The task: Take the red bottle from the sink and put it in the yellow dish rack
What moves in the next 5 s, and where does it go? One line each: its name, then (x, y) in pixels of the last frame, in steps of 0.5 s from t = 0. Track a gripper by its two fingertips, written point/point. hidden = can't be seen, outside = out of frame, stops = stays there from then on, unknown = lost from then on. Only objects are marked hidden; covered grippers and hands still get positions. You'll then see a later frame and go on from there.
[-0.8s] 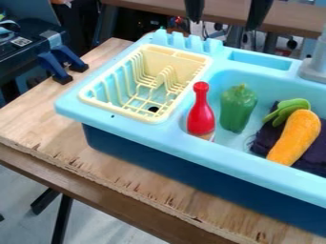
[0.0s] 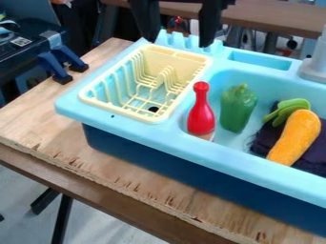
red bottle: (201, 120) (201, 120) (201, 120) (200, 120) (199, 121) (199, 114) (200, 73) (201, 32) (195, 29) (188, 38) (183, 52)
black robot gripper: (151, 42)/(204, 47) (155, 62)/(204, 70) (161, 78)/(208, 86) (172, 87)/(207, 93) (182, 95)/(207, 100) (187, 92)/(206, 95) (187, 50)/(205, 52) (187, 8)/(205, 9) (181, 2)/(199, 2) (174, 7)/(192, 8) (172, 26)/(189, 27)

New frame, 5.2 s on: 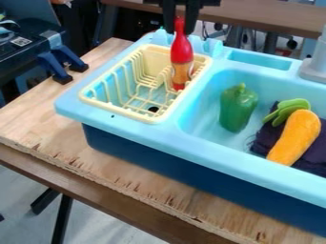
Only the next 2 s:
black robot gripper: (171, 33)/(188, 35) (170, 31)/(194, 29) (168, 26)/(202, 19) (177, 6)/(218, 4) (241, 53)/(287, 64)

